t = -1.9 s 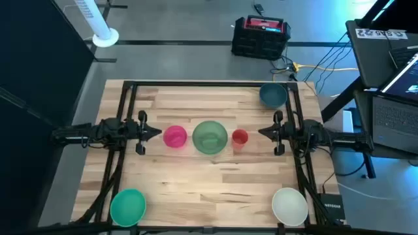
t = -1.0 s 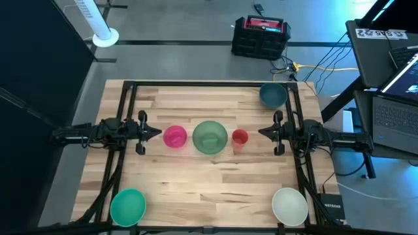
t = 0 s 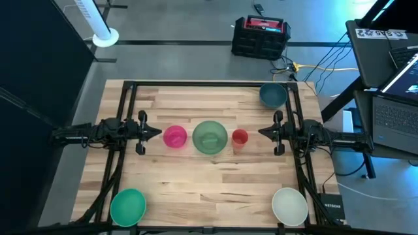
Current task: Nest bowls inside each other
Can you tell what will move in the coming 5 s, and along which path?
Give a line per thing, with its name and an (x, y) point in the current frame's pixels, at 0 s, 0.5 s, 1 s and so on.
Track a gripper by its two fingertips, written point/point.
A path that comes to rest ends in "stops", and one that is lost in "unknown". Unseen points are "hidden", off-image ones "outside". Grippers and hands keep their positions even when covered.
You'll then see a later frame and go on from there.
robot's left gripper: (162, 132)/(162, 132) (162, 132)/(162, 132) (162, 132)/(162, 132) (158, 121)/(158, 121) (167, 101)/(167, 102) (168, 133)/(166, 138) (140, 162)/(137, 167) (139, 179)/(137, 185) (138, 188)/(135, 193) (136, 190)/(134, 193) (138, 195)/(138, 195)
robot's right gripper: (259, 131)/(259, 131) (259, 131)/(259, 131) (259, 131)/(259, 131) (261, 125)/(261, 125) (264, 120)/(264, 120) stops

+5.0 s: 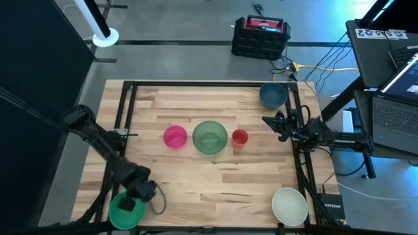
turquoise bowl: (127, 210) (182, 157) (204, 138) (208, 138) stops
robot's left gripper: (138, 195)/(138, 195) (181, 155)/(181, 155) (204, 121)/(204, 121) (205, 127)/(205, 128) (208, 126)/(209, 130) (212, 117)/(213, 121) (203, 105)/(204, 110) (186, 99)/(186, 105) (174, 94)/(175, 100) stops
robot's right gripper: (263, 118)/(263, 118) (261, 121)/(261, 121) (259, 123)/(259, 123) (259, 123)/(259, 123) (259, 123)/(259, 123) (263, 118)/(263, 118) (272, 98)/(273, 97) (266, 94)/(271, 89) (263, 100)/(267, 95) (264, 107)/(268, 102) (266, 111)/(266, 110)

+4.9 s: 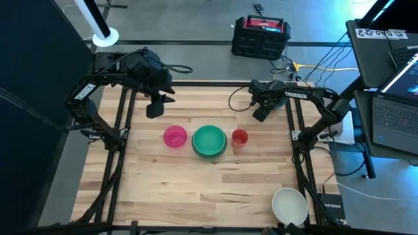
dark blue bowl: (273, 95) (268, 92) (243, 104) (217, 116) (211, 128) (210, 134) stops
robot's left gripper: (174, 94)/(174, 100) (174, 93)/(174, 100) (173, 90)/(173, 96) (170, 84)/(170, 90) (168, 80)/(169, 86) (168, 80)/(169, 86) (168, 80)/(169, 86) (168, 81)/(169, 87) (166, 85)/(167, 92) stops
robot's right gripper: (265, 111)/(268, 109) (254, 106)/(254, 106) (223, 115)/(223, 115) (210, 130)/(210, 130) (210, 144)/(210, 144) (210, 148)/(210, 148) (209, 149)/(209, 147) (221, 147)/(221, 141) (272, 151)/(272, 144) (294, 188)/(293, 181) (293, 192)/(292, 184)

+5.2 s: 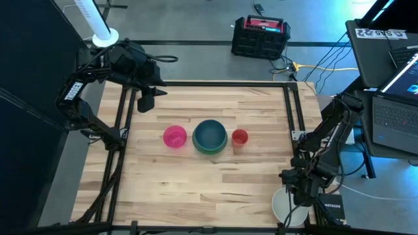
white bowl: (290, 206) (290, 205) (286, 207) (262, 184) (231, 153) (211, 133) stops
robot's right gripper: (292, 191)/(291, 184) (289, 190)/(290, 184) (289, 190)/(289, 190) (241, 171)/(241, 171) (210, 120)/(210, 120) (212, 119)/(212, 119) (212, 121)/(212, 121) (211, 123)/(211, 120) (213, 119)/(214, 113) (213, 117)/(213, 110) (217, 122)/(217, 114)

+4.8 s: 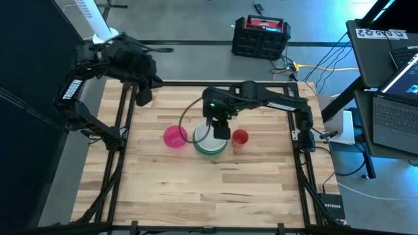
pink bowl: (175, 136) (175, 136) (175, 136) (174, 135) (174, 134) (195, 127) (209, 128) (210, 132) stops
robot's left gripper: (163, 83)/(163, 86) (157, 115)/(159, 123) (165, 123)/(168, 130) (171, 125)/(173, 131) (172, 125)/(172, 125) (192, 112)/(192, 112) (208, 120)/(208, 120) (211, 125)/(211, 127) (213, 121)/(213, 125) (212, 113)/(211, 117) (160, 105)/(160, 105)
robot's right gripper: (213, 124)/(213, 116) (230, 111)/(231, 102) (245, 99)/(247, 91) (248, 100)/(250, 92) (254, 97)/(257, 88) (269, 87)/(273, 79) (268, 89)/(272, 80) (268, 89)/(272, 81) (268, 90)/(271, 81) (270, 89)/(274, 81) (277, 87)/(281, 79)

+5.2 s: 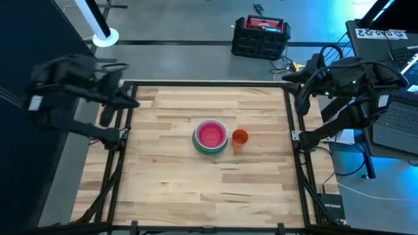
robot's left gripper: (141, 105)/(141, 105) (143, 114)/(143, 114) (151, 124)/(151, 124) (160, 125)/(160, 125) (161, 127)/(161, 127) (161, 134)/(161, 134) (161, 138)/(161, 138) stops
robot's right gripper: (279, 86)/(282, 80) (282, 83)/(282, 82) (289, 80)/(289, 80) (293, 72)/(293, 72) (297, 69)/(297, 69) (300, 71)/(300, 71) (303, 73)/(303, 73) (289, 89)/(289, 89) (315, 101)/(315, 101) (282, 120)/(282, 120) (264, 131)/(264, 131)

